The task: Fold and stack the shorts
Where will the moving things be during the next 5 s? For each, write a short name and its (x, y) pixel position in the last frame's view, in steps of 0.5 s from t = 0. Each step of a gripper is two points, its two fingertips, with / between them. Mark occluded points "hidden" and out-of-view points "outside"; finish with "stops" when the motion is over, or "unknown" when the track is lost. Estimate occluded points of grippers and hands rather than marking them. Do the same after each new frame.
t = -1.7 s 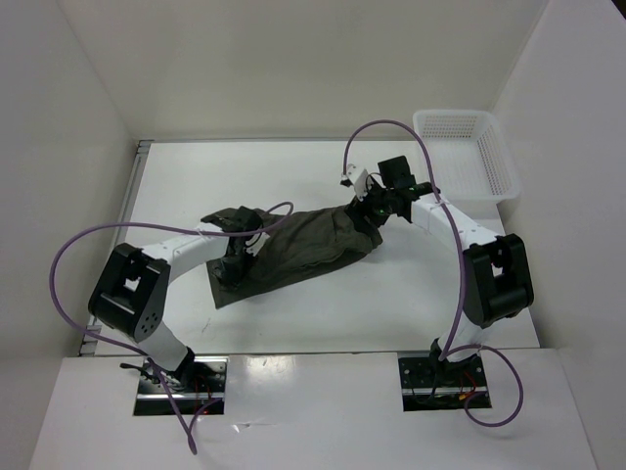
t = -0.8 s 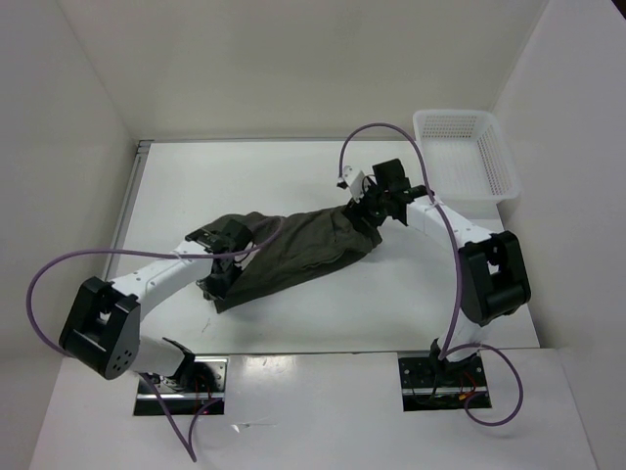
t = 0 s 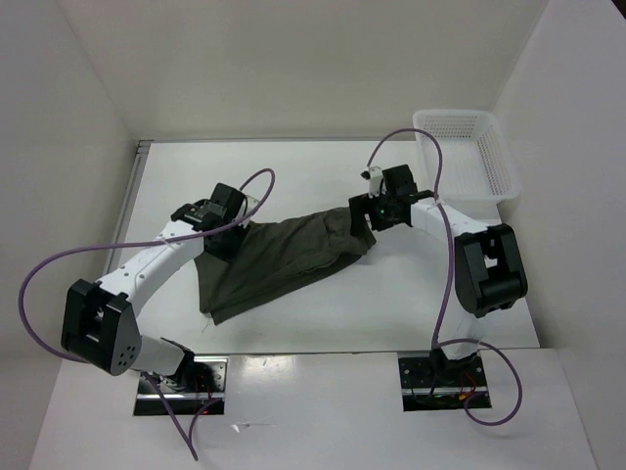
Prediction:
dark olive shorts: (280, 259) (280, 260) (298, 219) (317, 199) (322, 194) (325, 193) (325, 196) (310, 199) (296, 202) (291, 203) (290, 203)
robot's left gripper: (219, 253)/(231, 259) (215, 282)/(226, 288) (220, 240)/(231, 245) (251, 215)/(263, 221) (256, 156)/(273, 162) (250, 165)/(266, 171) (247, 181)/(266, 187) (260, 195)/(266, 197) (266, 194)/(267, 194) (258, 192)/(267, 195) (198, 161)/(221, 163)
robot's right gripper: (351, 232)/(376, 224) (356, 243)/(366, 241) (373, 210)/(373, 210) (392, 187)/(392, 187) (395, 176)/(395, 176) (398, 180)/(398, 180) (402, 179)/(402, 179) (363, 173)/(363, 173) (300, 182)/(300, 182) (263, 194)/(277, 182) (259, 201)/(270, 188)

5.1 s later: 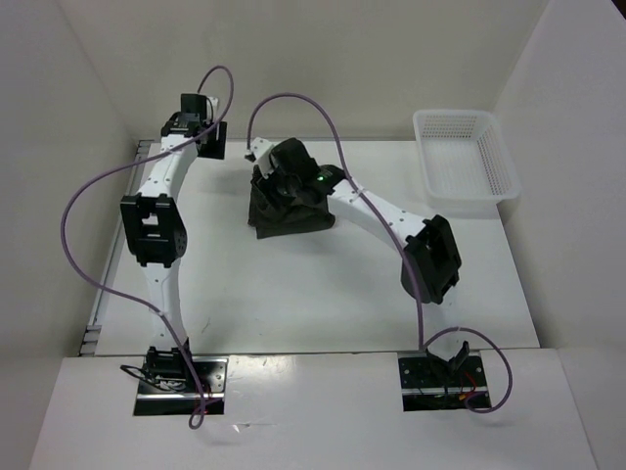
dark olive shorts: (290, 203) (290, 202) (290, 201) (290, 200) (284, 205) (277, 213) (274, 212) (267, 210) (265, 210) (261, 209) (260, 209)
robot's left gripper: (197, 153)/(221, 156) (258, 193)/(278, 200) (265, 191)/(283, 197) (277, 200)/(278, 200) (259, 192)/(260, 192) (252, 237)/(253, 237) (241, 231)/(242, 231) (235, 227)/(236, 228) (234, 227)/(235, 228) (227, 225)/(230, 226) (214, 228)/(229, 231)
robot's right gripper: (267, 200)/(278, 187) (317, 213)/(332, 198) (323, 217)/(338, 204) (323, 225)/(333, 217) (327, 219)/(327, 219) (322, 221)/(322, 221) (314, 245)/(329, 231) (300, 164)/(317, 161) (286, 179)/(301, 183) (290, 184)/(290, 184) (288, 183)/(297, 186)

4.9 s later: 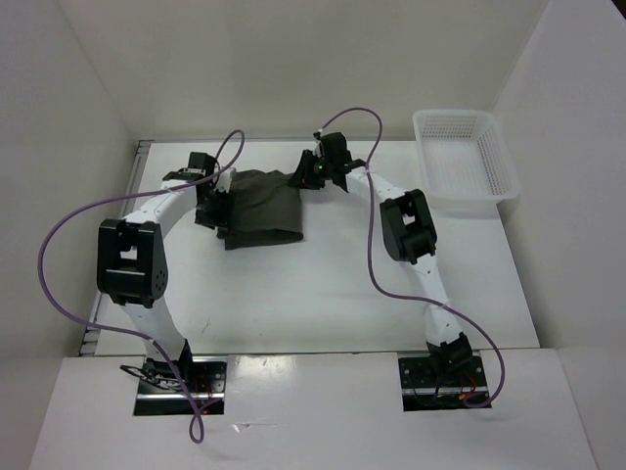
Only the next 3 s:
robot's left gripper: (215, 227)/(229, 229) (198, 195)/(219, 195) (212, 198)/(231, 198) (208, 191)/(232, 191) (155, 135)/(189, 137) (111, 181)/(148, 176) (107, 179)/(145, 173)
robot's right gripper: (289, 184)/(295, 186) (298, 186)/(315, 189) (296, 229)/(314, 227) (304, 218)/(325, 208) (405, 178)/(437, 165) (438, 197)/(472, 189) (422, 205)/(457, 198)

